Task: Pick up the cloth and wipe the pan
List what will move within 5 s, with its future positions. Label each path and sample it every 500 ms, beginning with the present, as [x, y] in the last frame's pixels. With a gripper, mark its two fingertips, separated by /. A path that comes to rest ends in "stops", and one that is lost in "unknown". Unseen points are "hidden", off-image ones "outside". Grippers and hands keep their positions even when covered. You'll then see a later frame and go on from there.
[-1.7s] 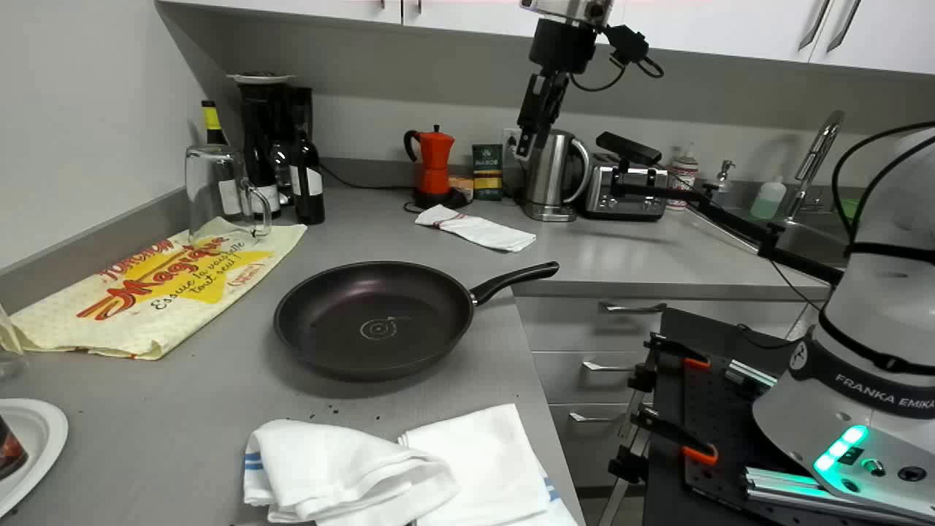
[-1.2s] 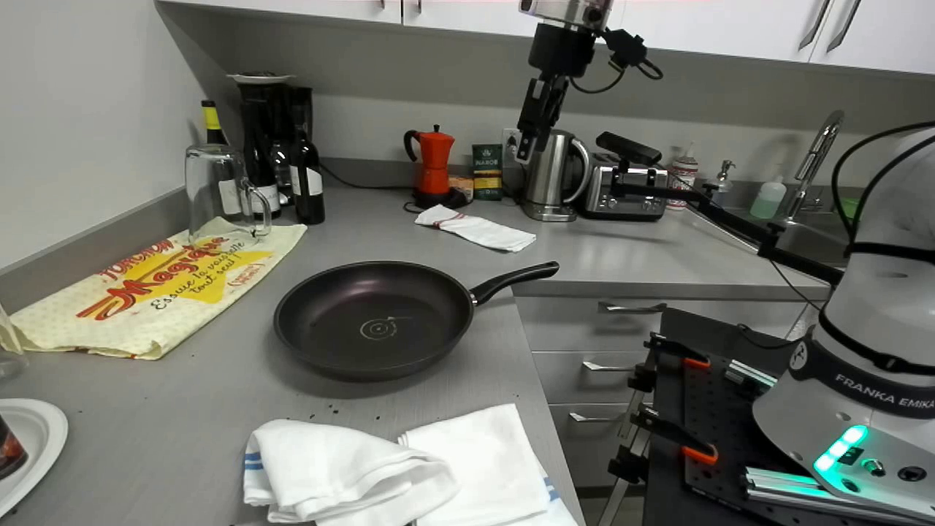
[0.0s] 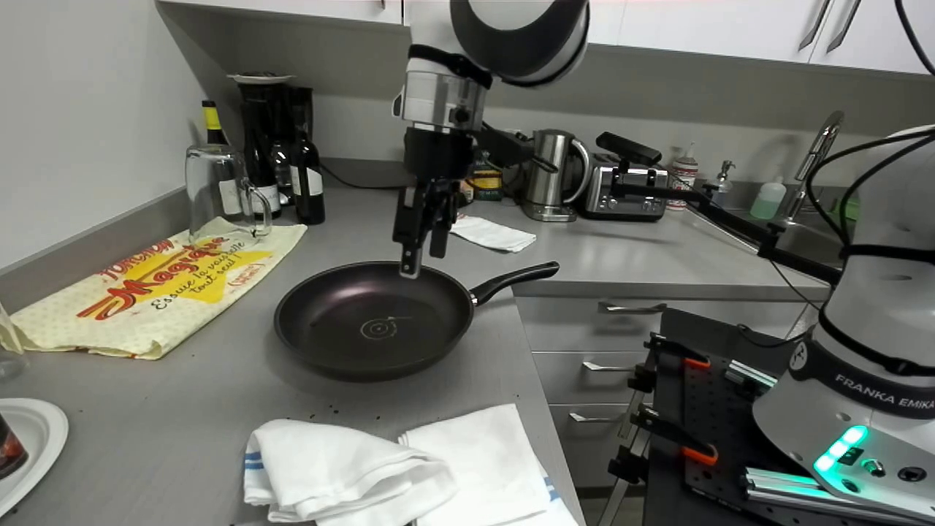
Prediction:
white cloth with blue stripes: [348, 476] [348, 476] [348, 476] [348, 476] [346, 475] [340, 470] [335, 466] [326, 411] [366, 307] [406, 265] [408, 258]
gripper: [435, 258]/[410, 277] [387, 309]/[342, 321] [348, 347]/[286, 346] [342, 387]/[276, 392] [363, 433]/[309, 458] [365, 459]/[330, 494] [348, 473]/[338, 485] [325, 403]/[317, 409] [362, 292]/[358, 296] [420, 255]/[418, 261] [411, 253]/[409, 260]

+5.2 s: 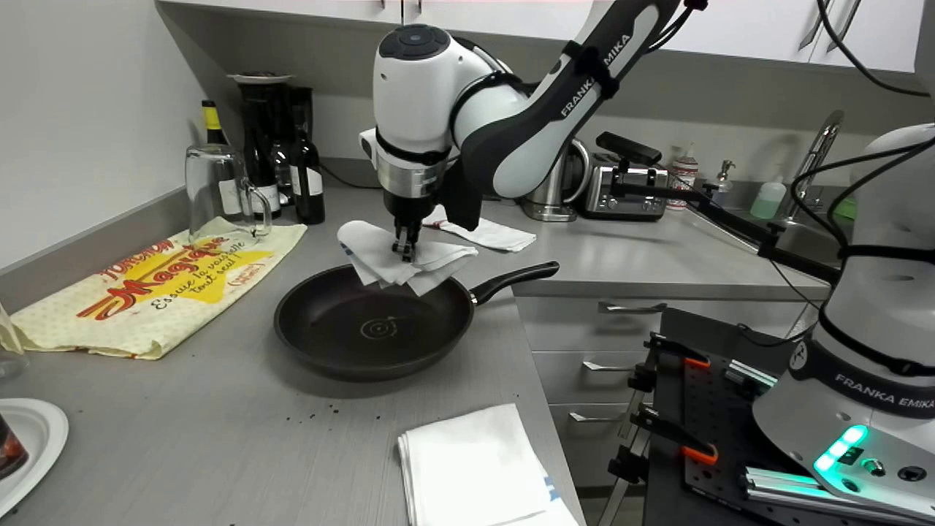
white cloth with blue stripes: [403, 257] [403, 265] [399, 270] [396, 270] [390, 281] [381, 295] [371, 318] [368, 336] [367, 349] [366, 362] [367, 392]
black frying pan: [383, 317] [383, 317] [383, 317] [383, 314] [383, 315] [383, 316] [383, 316] [382, 317] [379, 325] [376, 332] [374, 336]
gripper: [407, 253]/[405, 260] [406, 261]/[403, 267] [402, 269]/[400, 275] [399, 273]/[396, 279] [397, 283]/[394, 290] [383, 302]/[379, 308] [372, 326]/[367, 333] [370, 345]/[364, 351] [369, 377]/[361, 381] [371, 382]/[362, 386] [339, 358]/[328, 359]

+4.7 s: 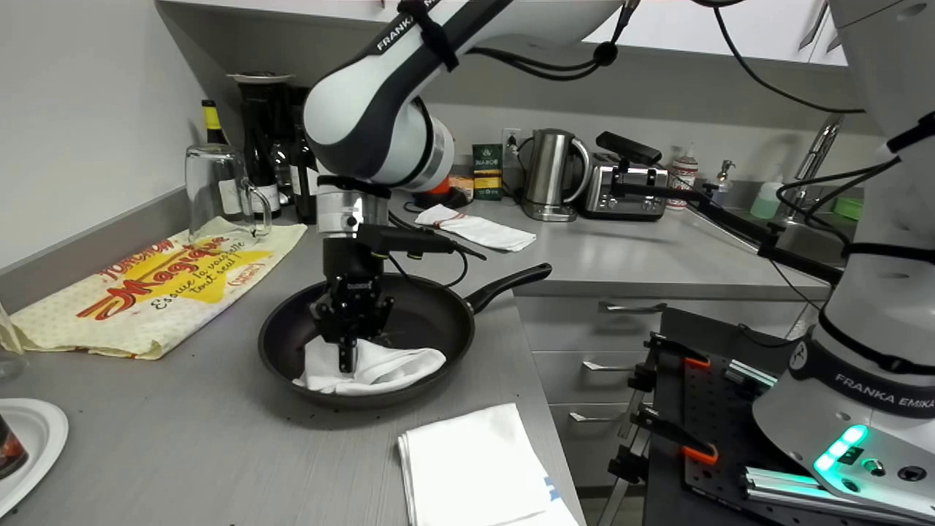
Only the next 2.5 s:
white cloth with blue stripes: [365, 368] [369, 413] [373, 459] [373, 470] [372, 477] [371, 483]
gripper: [361, 374]/[353, 377] [321, 344]/[310, 345] [362, 431]/[353, 441] [369, 494]/[366, 511] [349, 446]/[339, 493] [411, 358]/[421, 414]

